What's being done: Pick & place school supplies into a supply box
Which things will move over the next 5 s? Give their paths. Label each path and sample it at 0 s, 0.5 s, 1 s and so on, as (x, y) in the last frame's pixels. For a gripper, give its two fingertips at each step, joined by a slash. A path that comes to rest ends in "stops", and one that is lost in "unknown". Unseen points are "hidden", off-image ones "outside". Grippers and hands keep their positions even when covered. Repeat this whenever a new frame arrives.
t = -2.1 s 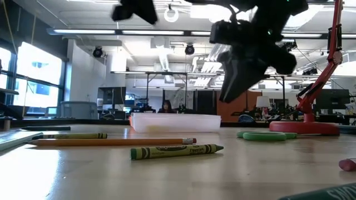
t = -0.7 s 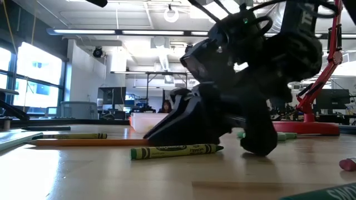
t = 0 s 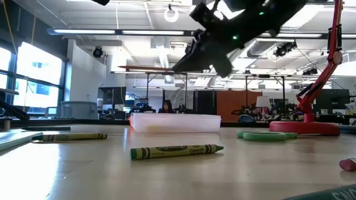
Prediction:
orange pencil: (152, 69) (164, 91) (177, 112) (181, 121) stops
teal ruler: (13, 139) (13, 139) (13, 139) (13, 139) (13, 139) (13, 139) (13, 139) (14, 138) (16, 136) (18, 134) (20, 134)
robot's left gripper: (107, 1)/(108, 0) (107, 1)/outside (101, 3)/outside (42, 5)/outside (10, 79)/(15, 78) (28, 118)/(38, 118) (33, 124)/(52, 124) (24, 142)/(43, 142) (43, 139)/(47, 139) (51, 135)/(58, 136) (44, 141)/(59, 143)
robot's right gripper: (175, 70)/(175, 70) (191, 107)/(191, 107) (186, 102)/(186, 100) stops

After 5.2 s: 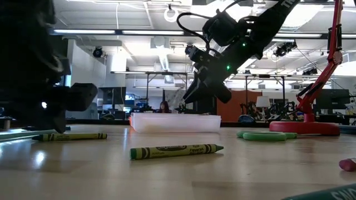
teal ruler: (21, 134) (17, 134) (17, 133) (62, 97) (131, 79) hidden hidden hidden hidden hidden hidden
robot's left gripper: (39, 142)/(52, 143) (39, 143)/(50, 145) (47, 145)/(48, 145) (101, 95)/(102, 94) (183, 78)/(184, 78) (198, 114)/(200, 114) (198, 114)/(204, 113) (215, 75)/(222, 70) (208, 26)/(215, 20) (199, 12)/(207, 7) outside
robot's right gripper: (185, 101)/(184, 97) (185, 101)/(184, 97) (183, 99)/(182, 97) (198, 69)/(196, 67) (248, 89)/(237, 87) (263, 106)/(252, 103) (263, 106)/(253, 105) (276, 80)/(260, 82) outside/(342, 83) outside outside

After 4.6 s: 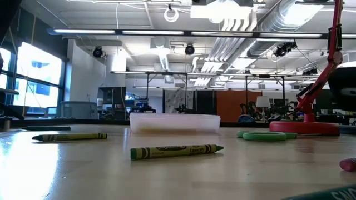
orange pencil with pink eraser: (349, 164) (349, 164) (301, 97) (238, 65) (178, 93) (164, 116) hidden hidden hidden hidden hidden
robot's left gripper: (196, 2)/outside outside outside outside outside outside outside outside outside stops
robot's right gripper: outside outside outside (209, 66)/(209, 66) (157, 91)/(157, 91) (161, 109)/(161, 109) (161, 98)/(160, 95) (260, 67)/(257, 67) outside outside outside

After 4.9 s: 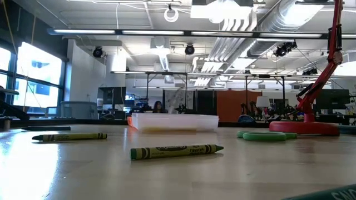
dark paintbrush: hidden hidden (326, 117) (208, 65) (181, 103) hidden hidden hidden hidden hidden hidden
robot's left gripper: outside outside outside outside outside outside outside (76, 55)/(84, 47) (76, 93)/(81, 82) (68, 105)/(71, 103) (60, 116)/(66, 117)
robot's right gripper: outside outside (341, 121)/(339, 120) (210, 67)/(209, 66) (181, 109)/(181, 108) (180, 114)/(179, 108) (195, 85)/(192, 80) (241, 41)/(229, 44) (259, 55)/(244, 58) (255, 50)/(241, 53) (252, 44)/(238, 48)

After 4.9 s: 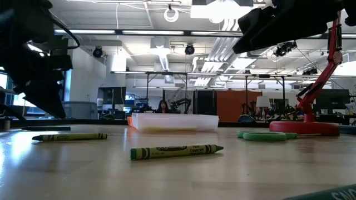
dark teal crayon: (47, 128) (47, 128) (46, 128) (51, 128) (57, 128) (59, 128) (60, 128) (70, 127) hidden hidden (172, 104)
translucent supply box with orange lid: (174, 123) (174, 123) (174, 123) (174, 123) (174, 123) (174, 123) (174, 123) (174, 123) (176, 123) (178, 122) (181, 122)
robot's left gripper: (60, 115)/(65, 116) (59, 120)/(66, 121) (59, 131)/(67, 130) (70, 127)/(71, 126) (75, 132)/(83, 131) (74, 136)/(81, 136) (74, 135)/(80, 135) (91, 130)/(93, 129) (169, 87)/(171, 86) (183, 121)/(186, 120) (201, 107)/(208, 107)
robot's right gripper: (252, 44)/(238, 48) (252, 44)/(238, 48) (252, 44)/(238, 48) (252, 44)/(238, 48) (254, 43)/(239, 47) (255, 44)/(240, 48) (257, 46)/(242, 51) (256, 45)/(241, 50) (255, 42)/(240, 47) (279, 29)/(258, 37) (287, 27)/(264, 35)

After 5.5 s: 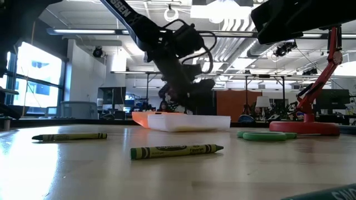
green Crayola crayon: (176, 151) (176, 151) (176, 151) (176, 151) (176, 151) (176, 151) (178, 153) (177, 104) (182, 104) hidden hidden
robot's left gripper: (194, 109)/(203, 110) (191, 112)/(206, 110) (203, 111)/(215, 105) (208, 66)/(216, 62) outside outside outside outside outside outside outside
robot's right gripper: (288, 29)/(265, 37) (289, 31)/(266, 39) (289, 31)/(266, 39) (291, 39)/(267, 46) (235, 66)/(213, 68) (187, 157)/(172, 149) (179, 193)/(177, 190) (170, 94)/(169, 93) (182, 103)/(182, 102) (184, 110)/(183, 107) (175, 98)/(174, 95)

